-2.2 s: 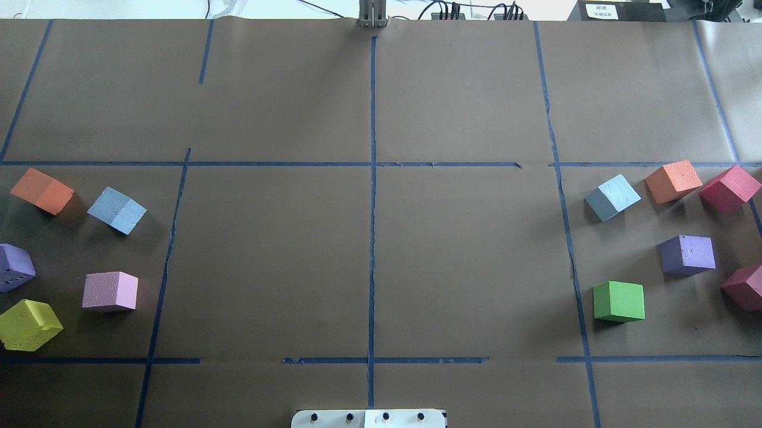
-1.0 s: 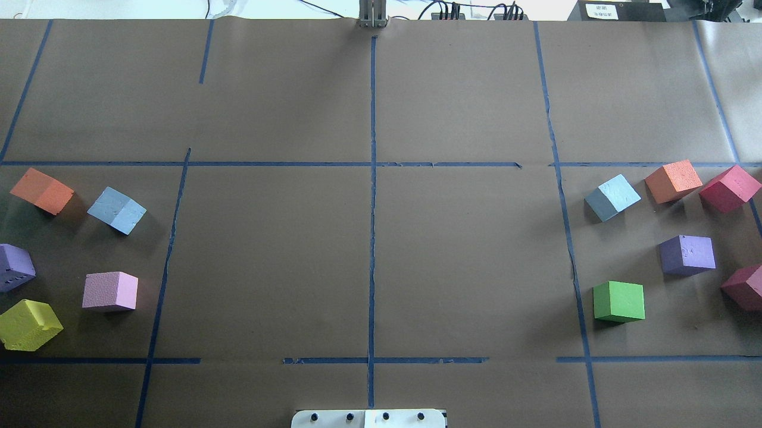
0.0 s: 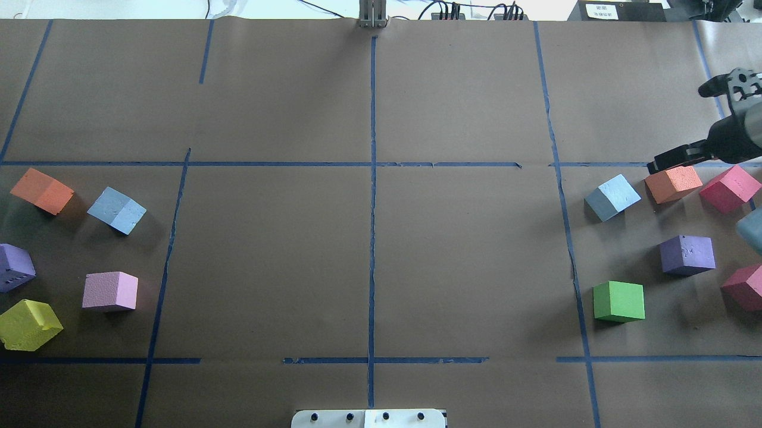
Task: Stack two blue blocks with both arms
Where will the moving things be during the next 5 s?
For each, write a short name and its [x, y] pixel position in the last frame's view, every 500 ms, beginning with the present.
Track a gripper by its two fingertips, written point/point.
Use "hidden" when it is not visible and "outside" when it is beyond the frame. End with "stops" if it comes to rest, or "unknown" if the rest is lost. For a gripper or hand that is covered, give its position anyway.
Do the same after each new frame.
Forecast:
light blue block: [612, 197] [612, 197] [612, 197] [612, 197] [592, 186] [491, 205] [415, 224] [390, 228] [375, 233] [375, 237] [377, 240]
robot's right gripper: [651, 169]/[688, 161] [605, 193]/[637, 177] [608, 206]/[637, 185] [603, 212]/[630, 193] [576, 193]/[596, 181] [474, 200]/[499, 198] [388, 221]/[414, 224] [366, 224]/[392, 227] [364, 231]/[389, 233] [364, 237]/[390, 238] [354, 228]/[400, 229]

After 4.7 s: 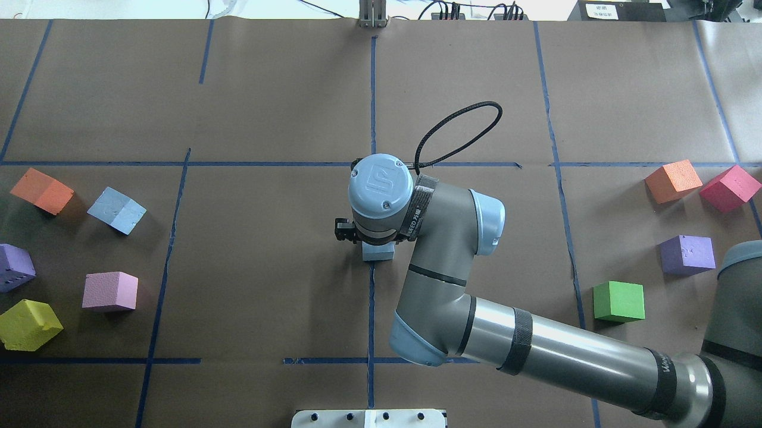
light blue block: [117, 210] [117, 210] [117, 210] [117, 210] [117, 210] [117, 210] [117, 210] [186, 183] [309, 224] [356, 225] [370, 225]
robot's left gripper: outside outside [38, 157]/[68, 176] [75, 185]/[108, 205] [86, 197]/[121, 215] [96, 204]/[129, 221] [115, 204]/[138, 216] [179, 182]/[203, 187] [304, 225]/[332, 227] [349, 222]/[376, 224] [358, 227]/[385, 228]
robot's right gripper: [359, 238]/[395, 238] [382, 207]/[429, 210] [489, 174]/[537, 178] [523, 175]/[571, 178] [525, 178]/[573, 181] [524, 181]/[571, 184] [523, 183]/[570, 185] [531, 185]/[578, 187] [552, 189]/[598, 191] [570, 192]/[616, 194] [575, 194]/[620, 197]

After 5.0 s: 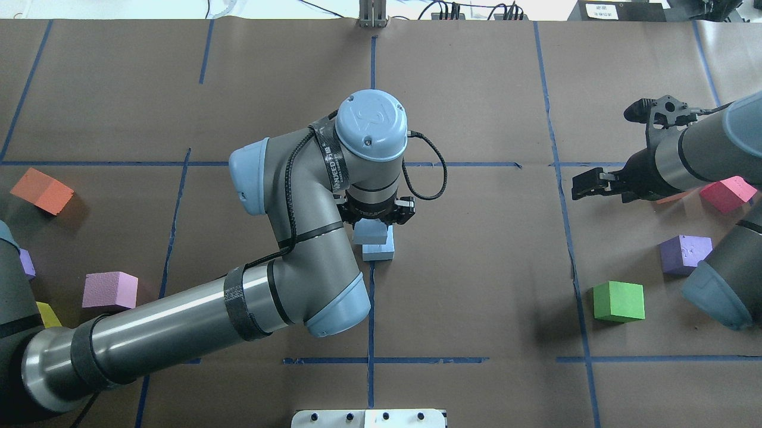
robot's left gripper: [359, 228]/[385, 228] [365, 230]/[391, 230] [367, 233]/[393, 234] [364, 236]/[396, 237] [349, 221]/[398, 222] [257, 192]/[311, 194] [124, 166]/[176, 177] outside/[24, 148] outside outside outside
robot's right gripper: [575, 194]/[620, 197] [575, 195]/[620, 198] [575, 195]/[621, 198] [575, 195]/[620, 198] [575, 195]/[621, 198] [598, 180]/[644, 184] [702, 150]/[745, 151] outside outside outside outside

